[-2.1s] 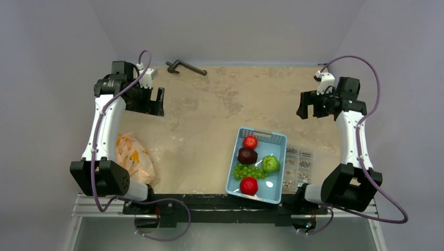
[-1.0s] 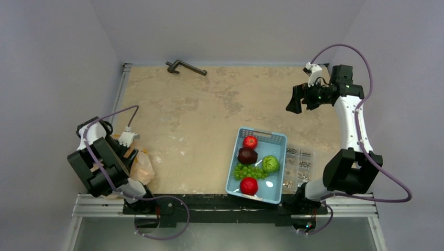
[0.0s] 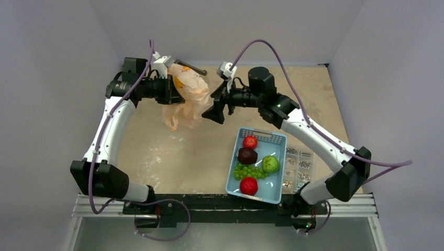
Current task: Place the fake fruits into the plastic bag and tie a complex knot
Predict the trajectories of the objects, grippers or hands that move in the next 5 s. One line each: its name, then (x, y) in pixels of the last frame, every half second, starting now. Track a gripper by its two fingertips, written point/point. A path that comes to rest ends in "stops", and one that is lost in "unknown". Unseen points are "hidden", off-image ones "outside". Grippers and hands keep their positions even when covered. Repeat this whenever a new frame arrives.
peach plastic bag with banana print: (186, 96) (189, 94) (189, 99) (198, 105) (207, 107) (205, 111) (197, 108) (200, 109) (204, 106) (208, 104) (199, 94)
robot's left gripper: (184, 100)/(184, 100) (170, 103)/(170, 103) (153, 103)/(160, 103) (166, 123)/(178, 125) (169, 108)/(183, 111) (181, 116)/(181, 116) (186, 110)/(186, 110) (185, 115)/(185, 115) (158, 132)/(158, 132) (148, 98)/(163, 106) (148, 84)/(163, 85)
robot's right gripper: (203, 113)/(211, 96) (216, 93)/(216, 93) (221, 93)/(221, 93) (219, 101)/(219, 101) (233, 103)/(233, 103) (237, 102)/(247, 96) (195, 98)/(202, 83) (193, 96)/(193, 96) (226, 79)/(226, 79) (226, 67)/(226, 67) (216, 83)/(216, 83)

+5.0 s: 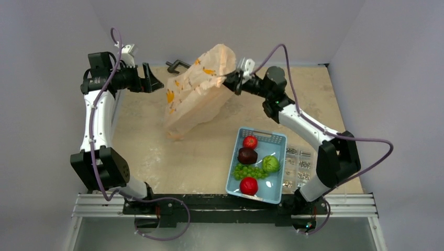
peach plastic bag with banana print: (199, 91) (199, 126) (196, 120) (188, 100) (192, 87) (186, 95) (199, 98) (212, 101) (213, 105) (211, 109) (209, 114)
robot's left gripper: (148, 84)/(163, 85) (169, 113)/(182, 108) (179, 111)/(179, 111) (150, 78)/(150, 78) (163, 74)/(163, 74) (180, 81)/(180, 81) (176, 154)/(176, 154) (185, 105)/(185, 105) (179, 120)/(179, 120) (181, 122)/(181, 122) (159, 104)/(168, 106)
robot's right gripper: (216, 79)/(216, 79) (223, 126)/(223, 126) (226, 128)/(226, 128) (224, 117)/(224, 97) (246, 93)/(254, 77) (251, 88)/(260, 74) (244, 91)/(251, 80) (239, 80)/(247, 70) (236, 103)/(243, 94) (235, 109)/(241, 99) (239, 123)/(239, 123)

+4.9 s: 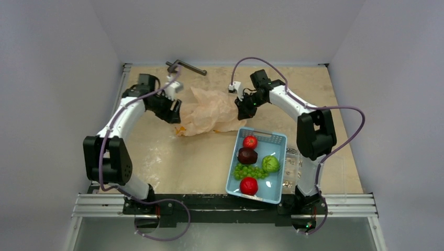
peach plastic bag with banana print: (210, 112) (203, 119) (203, 119) (206, 114) (209, 100) (225, 88) (228, 92) (233, 93) (239, 94) (246, 94) (259, 96)
robot's left gripper: (172, 117)/(180, 121) (178, 107)/(185, 107) (191, 126)/(198, 124) (196, 122)/(196, 122) (203, 91)/(203, 91) (232, 71)/(232, 71) (244, 71)/(244, 70) (245, 78)/(245, 78) (241, 76)/(244, 70) (221, 79)/(234, 89) (229, 92)/(231, 111)
robot's right gripper: (238, 119)/(238, 119) (238, 120)/(238, 120) (238, 119)/(238, 119) (239, 115)/(239, 115) (244, 80)/(248, 76) (261, 78)/(276, 67) (232, 96)/(248, 85) (248, 86)/(267, 79) (256, 85)/(256, 85) (254, 79)/(254, 79) (272, 91)/(272, 91)

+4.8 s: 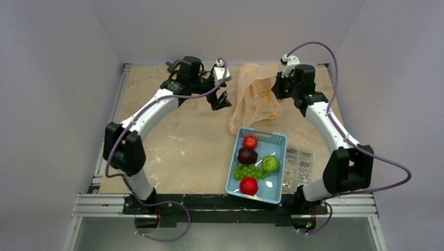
peach plastic bag with banana print: (257, 95) (265, 98) (265, 99) (262, 101) (262, 101) (258, 105) (255, 103) (254, 99) (254, 96) (253, 91) (250, 92)
dark maroon fruit: (247, 155) (247, 155) (247, 155) hidden (254, 157) hidden (250, 94) (250, 92) (250, 92) hidden hidden
robot's left gripper: (227, 87)/(232, 104) (251, 138)/(241, 154) (250, 148)/(241, 160) (254, 151)/(245, 164) (253, 154)/(248, 166) (253, 106)/(257, 119) (250, 83)/(261, 97) (216, 86)/(231, 97) (211, 113)/(219, 116) (231, 64)/(231, 64) (214, 91)/(214, 91)
robot's right gripper: (271, 89)/(271, 89) (274, 98)/(274, 98) (273, 100)/(273, 100) (272, 102)/(272, 102) (271, 103)/(271, 103) (269, 100)/(269, 100) (267, 94)/(267, 94) (267, 93)/(267, 93) (267, 90)/(267, 90) (287, 65)/(287, 65) (276, 92)/(276, 92)

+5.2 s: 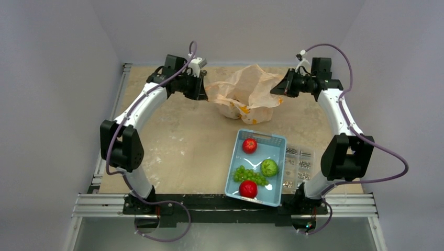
small red fruit: (250, 146) (250, 146) hidden hidden hidden hidden hidden (245, 108) hidden hidden hidden
robot's left gripper: (206, 97)/(207, 98) (209, 73)/(218, 94) (259, 138)/(250, 155) (256, 142)/(247, 158) (255, 144)/(250, 153) (254, 59)/(256, 73) (246, 92)/(247, 102) (245, 87)/(248, 104) (267, 109)/(258, 133) (270, 149)/(259, 166) (274, 158)/(265, 175)

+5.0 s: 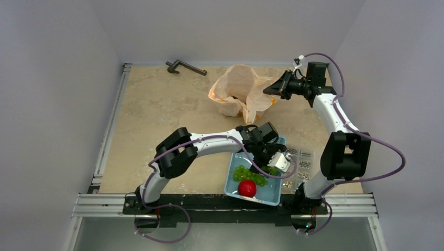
peach plastic bag with banana print: (244, 92) (243, 92) (243, 94) (243, 96) (243, 93) (238, 96) stops
dark maroon fruit: (234, 102) (234, 102) hidden hidden hidden (224, 101) stops
round green fruit: (271, 166) (266, 164) (260, 93) (242, 104) (232, 104) (232, 110) stops
green grape bunch: (249, 175) (247, 174) (248, 174) (248, 174) (248, 174) (248, 174) (248, 174) (248, 174) (249, 166) hidden (255, 156)
large red fruit: (247, 189) (244, 188) (243, 187) (244, 187) (244, 187) (245, 188) (245, 188) (245, 188) (246, 180) stops
light blue basket: (255, 167) (255, 167) (255, 167) (255, 167) (255, 167) (255, 167) (255, 167) (255, 167) (257, 159) stops
robot's left gripper: (274, 159)/(265, 176) (267, 161)/(261, 172) (260, 86)/(260, 103) (240, 97)/(241, 109) (230, 99)/(230, 116) (243, 79)/(243, 101) (251, 157)/(243, 171) (252, 163)/(243, 176) (251, 157)/(246, 165) (250, 156)/(243, 168) (248, 158)/(248, 159)

